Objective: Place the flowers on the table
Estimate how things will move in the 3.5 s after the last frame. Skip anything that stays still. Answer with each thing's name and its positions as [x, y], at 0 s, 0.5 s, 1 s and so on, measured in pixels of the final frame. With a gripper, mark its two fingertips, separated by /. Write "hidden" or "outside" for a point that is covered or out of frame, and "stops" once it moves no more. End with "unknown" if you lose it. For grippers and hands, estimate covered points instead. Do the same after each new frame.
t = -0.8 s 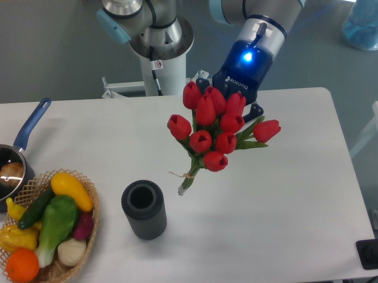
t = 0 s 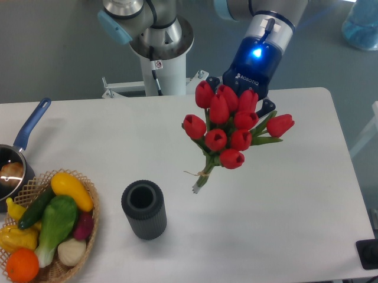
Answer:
red tulip bouquet: [229, 130] [249, 140] [260, 151] [241, 167] [228, 175] [221, 181] [219, 185] [215, 185]
gripper: [223, 141]/[215, 137] [248, 147]/[240, 145] [266, 147]/[258, 146] [247, 152]/[240, 150] [237, 159]/[231, 157] [229, 168]/[224, 165] [228, 175]/[220, 170] [248, 180]/[219, 167]

